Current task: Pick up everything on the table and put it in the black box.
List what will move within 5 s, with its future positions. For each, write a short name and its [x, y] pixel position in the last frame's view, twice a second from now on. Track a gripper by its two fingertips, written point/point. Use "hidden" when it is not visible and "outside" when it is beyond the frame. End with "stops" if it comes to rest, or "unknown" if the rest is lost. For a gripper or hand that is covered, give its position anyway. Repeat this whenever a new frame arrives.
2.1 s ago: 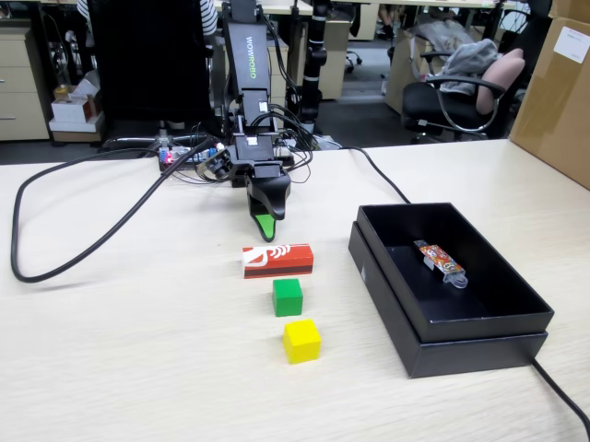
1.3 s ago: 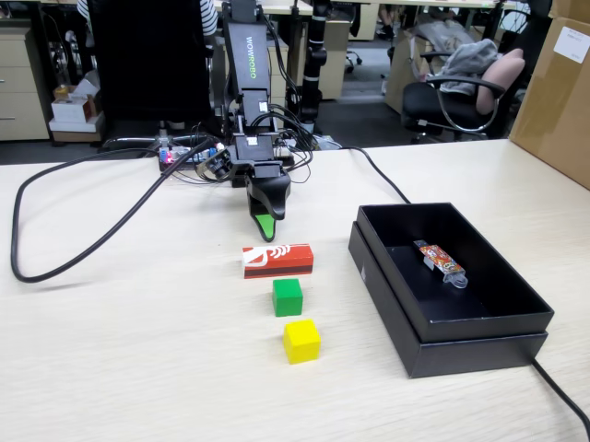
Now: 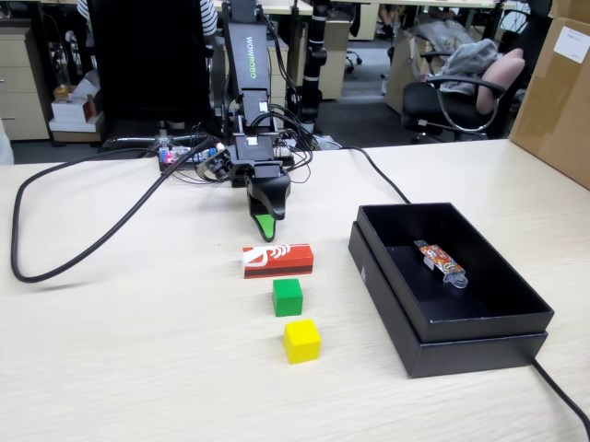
red and white carton: [277, 261] [277, 261] [277, 261] [277, 261] [277, 261] [277, 261] [277, 261] [275, 256] [293, 223] [377, 215] [420, 218]
black robot gripper: [269, 239]/[279, 218] [273, 240]/[283, 221] [265, 205]/[277, 212] [270, 220]/[282, 231] [275, 234]/[287, 249] [280, 249]/[292, 268] [277, 255]/[288, 278] [276, 255]/[280, 273] [295, 221]/[302, 235] [370, 209]/[391, 223] [409, 210]/[435, 224]

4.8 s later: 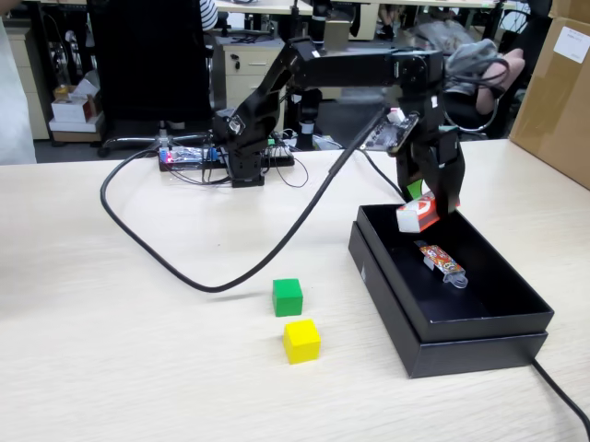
red and white carton: [428, 210] [409, 229] [403, 251] stops
green cube: [288, 297] [288, 297] [288, 297] [288, 297] [288, 297] [288, 297] [292, 290] [303, 271] [313, 252] [385, 199] [399, 216]
black robot gripper: [416, 203]/[443, 215] [399, 220]/[423, 238] [395, 229]/[428, 240] [332, 217]/[357, 228] [300, 233]/[321, 246] [290, 267]/[308, 285] [287, 283]/[303, 302] [296, 271]/[309, 286] [305, 259]/[315, 269] [374, 208]/[397, 212] [388, 220]/[412, 227]

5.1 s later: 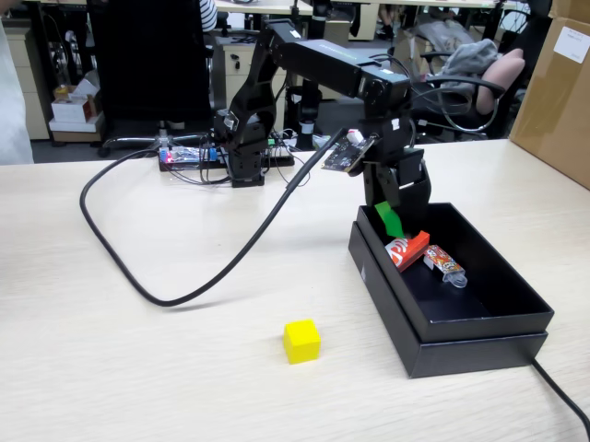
green cube: [398, 224] [397, 236] [396, 240] stops
yellow cube: [301, 341] [301, 341] [301, 341] [301, 341] [301, 341] [301, 341] [301, 339] [301, 322] [320, 255] [374, 184] [414, 195]
black robot gripper: [387, 227]/[411, 235] [399, 191]/[433, 184] [348, 214]/[374, 213] [296, 268]/[313, 281] [286, 304]/[303, 325] [288, 326]/[305, 349] [289, 335]/[304, 356] [291, 324]/[303, 340] [311, 262]/[324, 272] [362, 193]/[385, 196] [400, 201]/[429, 204]

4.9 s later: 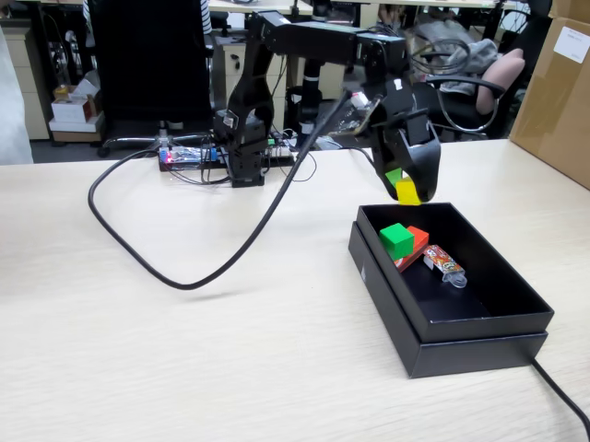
yellow cube: [412, 191] [419, 214] [418, 233] [416, 253] [415, 273] stops
black robot gripper: [398, 197]/[426, 201] [408, 215]/[439, 215] [371, 225]/[397, 225] [333, 234]/[355, 235] [295, 243]/[313, 244] [286, 242]/[304, 238] [278, 242]/[294, 232] [272, 241]/[285, 227] [273, 241]/[283, 221] stops

